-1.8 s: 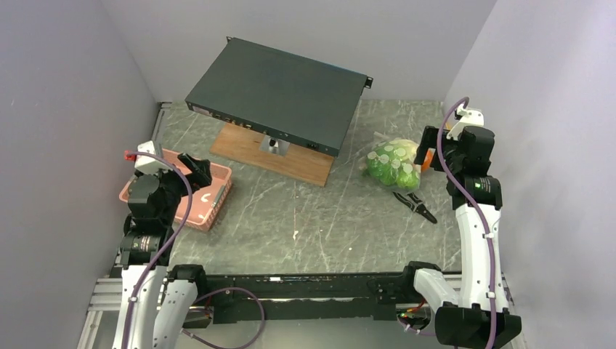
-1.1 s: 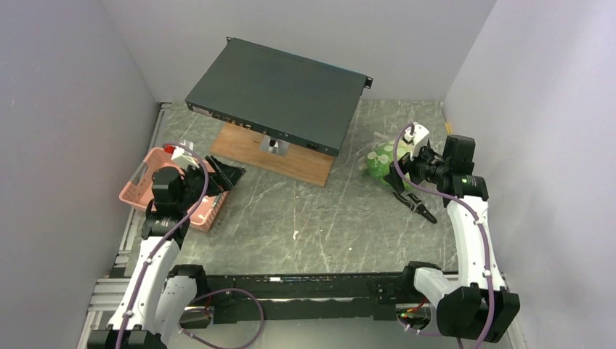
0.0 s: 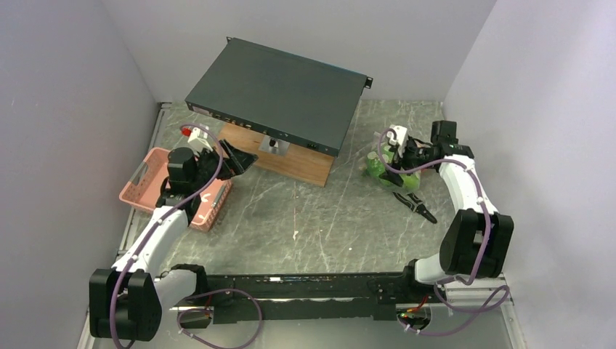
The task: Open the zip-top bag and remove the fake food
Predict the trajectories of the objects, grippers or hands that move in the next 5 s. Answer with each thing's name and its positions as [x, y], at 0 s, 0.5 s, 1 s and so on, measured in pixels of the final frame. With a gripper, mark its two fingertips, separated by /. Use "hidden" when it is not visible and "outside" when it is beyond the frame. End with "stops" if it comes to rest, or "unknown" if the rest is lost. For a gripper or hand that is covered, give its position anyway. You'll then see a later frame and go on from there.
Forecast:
clear dotted zip-top bag of fake food: [395, 162] [395, 164] [396, 169] [395, 177] [367, 204] [357, 217] [350, 225] [348, 225] [345, 225] [338, 220] [325, 214]
robot's left gripper: [240, 161]/[256, 156] [247, 161]/[263, 158] [250, 163]/[266, 161] [263, 173]/[276, 172] [279, 192]/[287, 187] [283, 203]/[293, 195] [289, 218]/[299, 204] [299, 217]/[309, 201] [299, 217]/[306, 204] [305, 204]/[305, 204] [293, 188]/[293, 188]
robot's right gripper: [380, 176]/[389, 151] [374, 166]/[384, 144] [375, 162]/[383, 151] [385, 159]/[385, 159] [357, 193]/[357, 193] [340, 214]/[340, 212] [341, 229]/[341, 228] [338, 226]/[338, 225] [334, 224]/[334, 223] [335, 226]/[335, 225] [347, 236]/[339, 213]

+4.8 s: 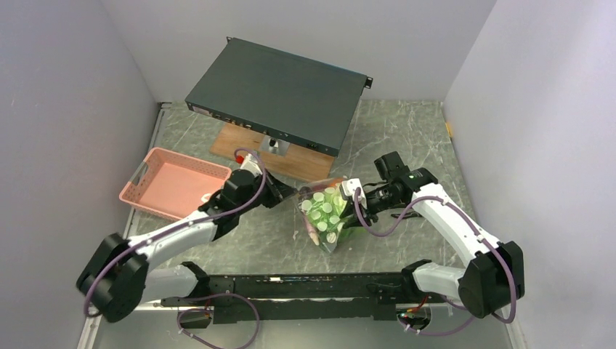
clear dotted zip-top bag of fake food: [328, 213] [319, 215] [309, 218] [308, 219] [311, 218] [326, 214] [343, 210] [341, 214] [333, 212] [325, 210] [319, 209]
robot's left gripper: [297, 190]/[297, 190] [288, 196]/[288, 196] [296, 192]/[296, 192] [303, 193]/[303, 193] [306, 192]/[306, 192] [301, 187]/[304, 195] [292, 171]/[304, 200] [322, 182]/[328, 209] [326, 196]/[327, 204] [317, 200]/[317, 200] [302, 200]/[302, 200]
robot's right gripper: [342, 227]/[340, 218] [349, 219]/[342, 193] [346, 215]/[338, 188] [338, 207]/[336, 189] [331, 203]/[331, 198] [334, 199]/[334, 199] [347, 193]/[347, 192] [339, 201]/[339, 201] [337, 201]/[337, 201] [345, 198]/[343, 187] [357, 203]/[355, 187]

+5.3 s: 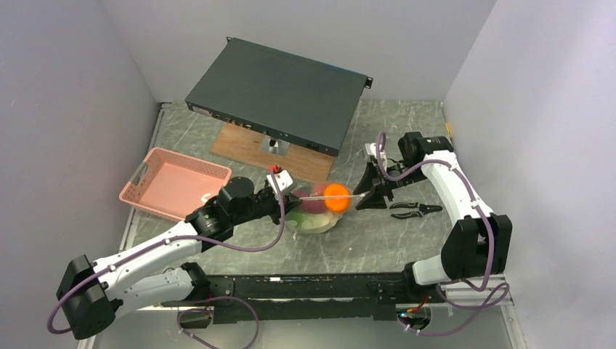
robot's left gripper: [302, 201]/[302, 201] [303, 202]/[303, 202] [303, 172]/[314, 198] [328, 182]/[333, 201] [334, 192]/[334, 192] [317, 193]/[317, 193] [318, 191]/[318, 191] [326, 188]/[326, 188] [333, 187]/[333, 187] stops
robot's right gripper: [356, 207]/[353, 195] [351, 201]/[351, 201] [350, 189]/[350, 188] [347, 189]/[347, 189] [346, 190]/[346, 190] [351, 186]/[347, 167] [353, 196]/[347, 171] [349, 200]/[342, 177] [347, 194]/[341, 177] [344, 186]/[342, 181] [346, 188]/[341, 177]

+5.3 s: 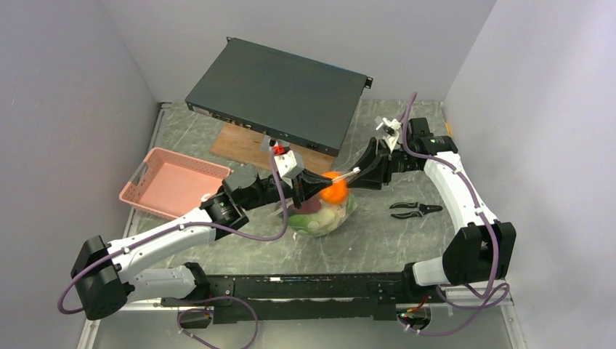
clear dotted zip-top bag of fake food: [321, 205] [323, 205] [340, 201] [347, 205] [338, 212] [337, 212] [336, 213] [331, 216] stops
robot's left gripper: [332, 182]/[332, 182] [332, 180]/[332, 180] [329, 176]/[333, 186] [333, 164]/[339, 182] [339, 175]/[343, 189] [342, 181]/[343, 185] [340, 183]/[340, 183] [335, 185]/[335, 185] stops
robot's right gripper: [347, 184]/[344, 176] [346, 177]/[346, 177] [346, 174]/[346, 174] [341, 185]/[341, 185] [339, 190]/[339, 190] [338, 192]/[338, 191] [338, 192]/[338, 191] [338, 191]/[338, 191] [338, 190]/[338, 190] [338, 203]/[332, 187] [330, 196]/[327, 189]

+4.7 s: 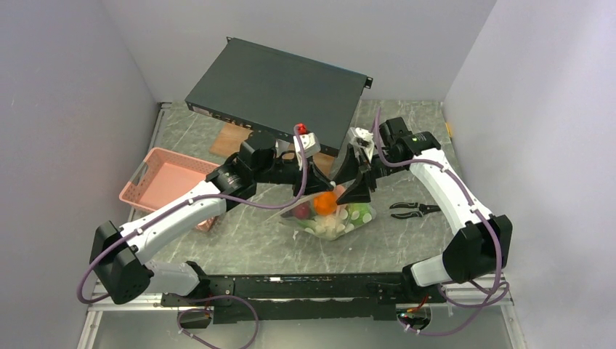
robot's left gripper: [333, 187]/[333, 187] [332, 186]/[332, 186] [333, 186]/[333, 186] [332, 186]/[332, 186] [329, 188]/[329, 188] [328, 189]/[328, 189] [328, 178]/[328, 178] [325, 180]/[325, 180] [326, 191]/[326, 191] [323, 192]/[323, 192] [320, 192]/[320, 192]
robot's right gripper: [336, 201]/[330, 185] [329, 193]/[327, 190] [329, 195]/[327, 188] [328, 193]/[328, 192] [328, 194]/[328, 193] [329, 191]/[329, 190] [327, 178]/[327, 178] [330, 179]/[330, 178] [330, 178]/[330, 178] [331, 178]/[331, 177] [339, 177]/[339, 177]

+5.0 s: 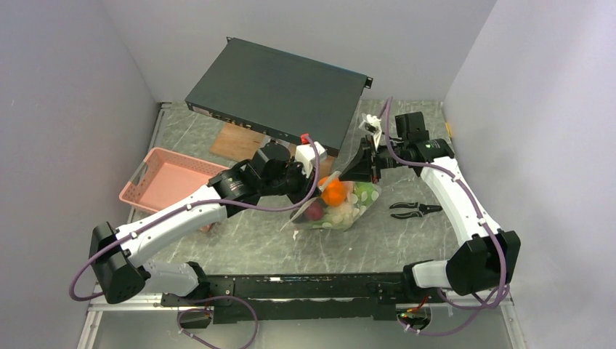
robot's left gripper: [320, 192]/[320, 192] [318, 192]/[318, 192] [316, 192]/[316, 192] [313, 192]/[313, 192] [309, 192]/[309, 192] [306, 194]/[306, 194] [300, 196]/[300, 196] [291, 200]/[291, 200] [282, 203]/[282, 203] [278, 201]/[279, 202] [261, 174]/[281, 190]
robot's right gripper: [339, 177]/[339, 177] [344, 177]/[344, 177] [348, 175]/[348, 174] [351, 172]/[351, 172] [355, 170]/[355, 170] [358, 169]/[358, 169] [361, 168]/[361, 168] [362, 168]/[362, 168] [363, 168]/[363, 168] [363, 168]/[363, 168] [353, 190]/[353, 190]

